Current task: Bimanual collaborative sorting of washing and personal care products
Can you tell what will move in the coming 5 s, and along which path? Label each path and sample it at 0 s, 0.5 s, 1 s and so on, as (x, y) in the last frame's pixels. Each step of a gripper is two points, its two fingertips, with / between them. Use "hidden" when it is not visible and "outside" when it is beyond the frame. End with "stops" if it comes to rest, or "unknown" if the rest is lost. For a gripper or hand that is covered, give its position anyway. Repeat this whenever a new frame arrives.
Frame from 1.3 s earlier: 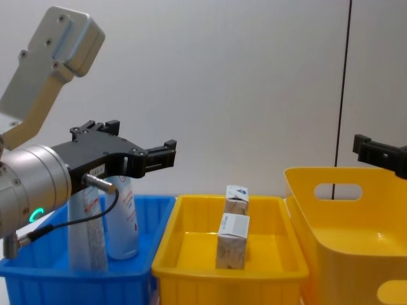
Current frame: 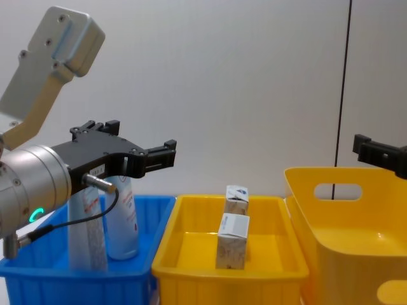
left gripper: (114, 128)/(171, 152) (114, 128)/(171, 152) (114, 128)/(171, 152) (114, 128)/(171, 152) (112, 128)/(169, 151) (91, 128)/(149, 153) (59, 137)/(119, 161) (43, 153)/(106, 173) (39, 169)/(101, 187) (41, 185)/(101, 201) (48, 197)/(105, 212)

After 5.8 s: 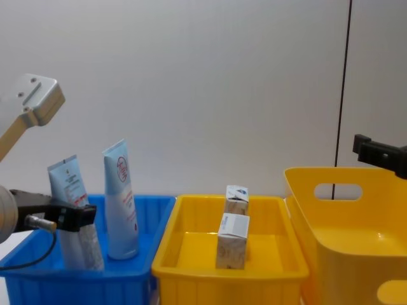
light blue and white tube: (75, 217) (73, 216) (69, 203) (67, 168) (99, 111) (157, 74) (216, 51) (256, 43) (283, 42) (311, 56) (324, 64)
left gripper: (58, 205)/(92, 213) (67, 207)/(86, 212) (70, 192)/(83, 196) (71, 150)/(85, 154) (103, 95)/(116, 99) (158, 60)/(171, 63) (217, 38)/(229, 39) (257, 30)/(269, 32) (285, 29)/(296, 30) (311, 42)/(323, 43) (324, 49)/(336, 51)

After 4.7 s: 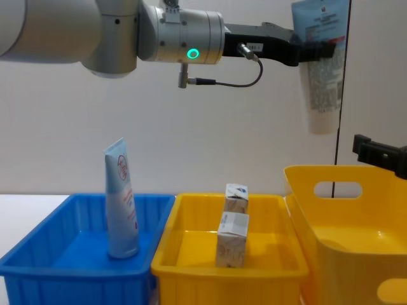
light blue and white tube: (322, 62) (325, 65) (329, 68) (326, 125) (322, 182) (321, 205) stops
left gripper: (322, 48)/(334, 50) (325, 50)/(337, 52) (329, 53)/(341, 55) (317, 47)/(338, 56) (305, 42)/(336, 57) (272, 43)/(308, 61) (236, 52)/(275, 70) (219, 67)/(261, 87) (200, 84)/(246, 105) (174, 103)/(223, 125) (147, 117)/(199, 140)

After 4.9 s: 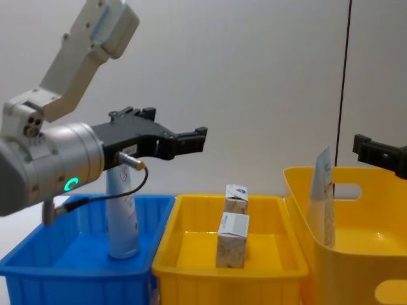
left gripper: (151, 116)/(203, 139) (130, 123)/(185, 146) (114, 128)/(171, 152) stops
right gripper: (357, 145)/(406, 138) (354, 145)/(406, 138) (348, 144)/(404, 137) (310, 148)/(368, 142) (258, 153)/(317, 151) (220, 160)/(278, 158) (214, 175)/(270, 170) (221, 189)/(274, 181) (221, 201)/(274, 191) (220, 209)/(271, 198) (218, 216)/(268, 205)

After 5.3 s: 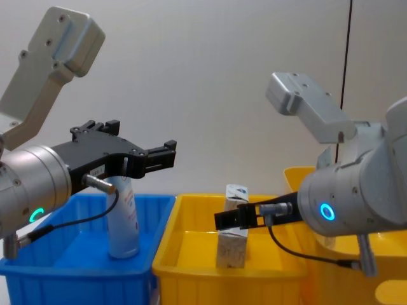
white patterned carton: (232, 248) (231, 249) (229, 249) (228, 250) (229, 251) (229, 252) (234, 251) (242, 250) (244, 248) (245, 247) (246, 230)
shallow yellow bin: (230, 254) (231, 254) (232, 255) (233, 255) (234, 256) (234, 256) (238, 255) (244, 253) (246, 252) (247, 251) (248, 248)
tall yellow basket with handles: (368, 240) (368, 241) (368, 241) (369, 242) (369, 242) (369, 243) (373, 243) (378, 242) (380, 242) stops
right gripper: (218, 221)/(266, 209) (214, 223)/(262, 211) (210, 225)/(257, 213) (208, 227)/(255, 215) (208, 230)/(255, 218) (208, 231)/(254, 219) (214, 231)/(252, 221) (225, 229)/(249, 222) (230, 228)/(248, 222) (231, 227)/(249, 222) (233, 211)/(251, 207)

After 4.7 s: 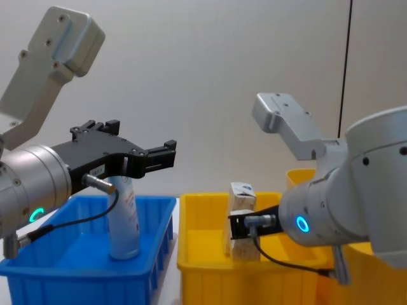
white patterned carton: (245, 247) (246, 219) (241, 187) (248, 152) (280, 124) (318, 97) (358, 91) (399, 100) (406, 118) (406, 150) (399, 209)
right gripper: (231, 227)/(249, 222) (234, 201)/(251, 197) (230, 170)/(248, 168) (242, 134)/(257, 132) (279, 101)/(292, 101) (321, 69)/(333, 71) outside outside outside outside (403, 147)/(406, 144)

